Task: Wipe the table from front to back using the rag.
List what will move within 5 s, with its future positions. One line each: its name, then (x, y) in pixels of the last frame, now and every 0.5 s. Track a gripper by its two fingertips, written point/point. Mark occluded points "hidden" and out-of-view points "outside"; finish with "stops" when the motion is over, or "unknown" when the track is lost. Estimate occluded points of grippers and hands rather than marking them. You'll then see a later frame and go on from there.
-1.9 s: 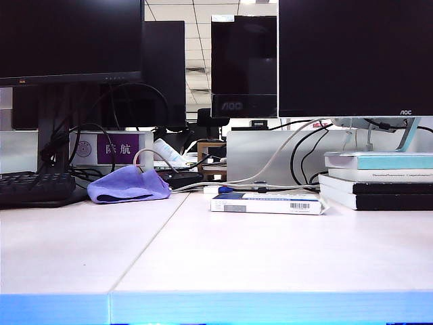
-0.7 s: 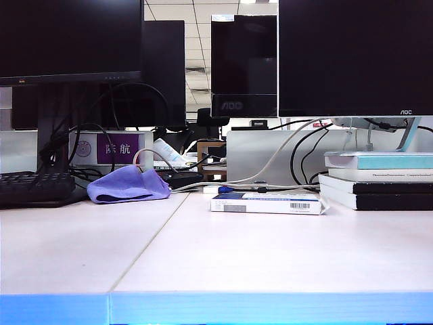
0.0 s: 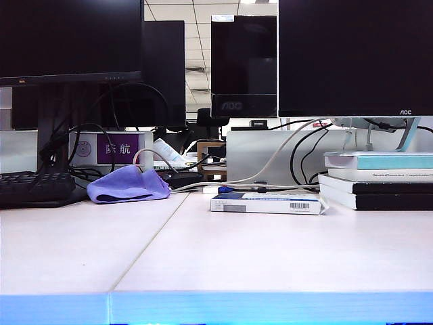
purple rag: (129, 186) (129, 186) (129, 186) (129, 186) (129, 187) (129, 189) (130, 191) (132, 191) (132, 191) (119, 195) (103, 202)
robot's left gripper: outside (72, 70)/(74, 70) (94, 130)/(120, 128) (132, 168)/(152, 167) (131, 172)/(147, 171) (135, 182)/(151, 181) (143, 192)/(145, 192) (145, 194)/(147, 194) (144, 195)/(146, 195) (138, 199)/(139, 199) (118, 210)/(120, 210)

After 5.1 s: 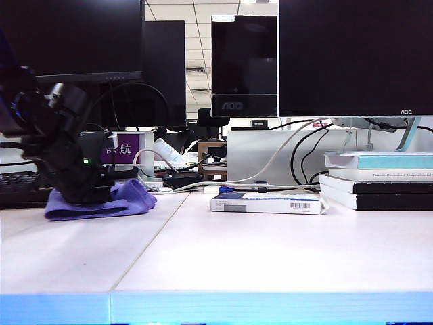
purple rag: (101, 202) (85, 211) (69, 218) (56, 224) (46, 233) (41, 238) (37, 245) (36, 248) (35, 238) (39, 240) (39, 240)
robot's left gripper: (116, 211)/(118, 211) (103, 223)/(105, 223) (88, 233)/(90, 233) (71, 240)/(74, 240) (44, 256)/(47, 256) (34, 264)/(37, 263) (11, 274)/(14, 274) (7, 271)/(32, 266) (46, 206)/(48, 205) (69, 161)/(77, 157) (89, 73)/(90, 72)

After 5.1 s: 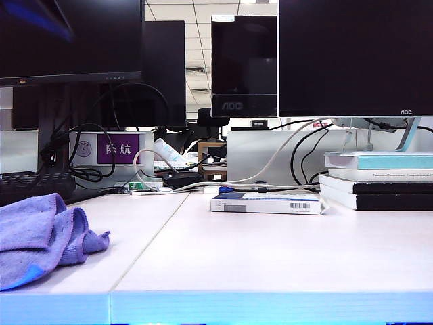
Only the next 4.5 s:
robot's left gripper: (76, 43)/(78, 42) outside outside outside outside outside outside outside outside outside

